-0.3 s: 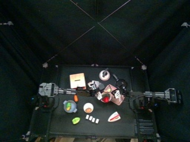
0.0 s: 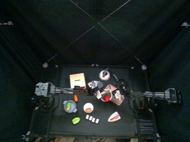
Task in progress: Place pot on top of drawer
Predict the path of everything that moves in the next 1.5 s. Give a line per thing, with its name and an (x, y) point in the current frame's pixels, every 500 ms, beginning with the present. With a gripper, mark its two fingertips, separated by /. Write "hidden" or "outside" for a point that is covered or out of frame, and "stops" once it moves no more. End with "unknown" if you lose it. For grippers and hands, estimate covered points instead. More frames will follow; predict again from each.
small silver pot: (106, 96) (96, 92) (80, 85) (78, 81)
red toy fruit: (106, 98) (97, 94) (82, 87) (79, 83)
left gripper: (100, 99)/(102, 98) (90, 95)/(91, 94) (73, 89)/(75, 87) (72, 85)/(73, 83)

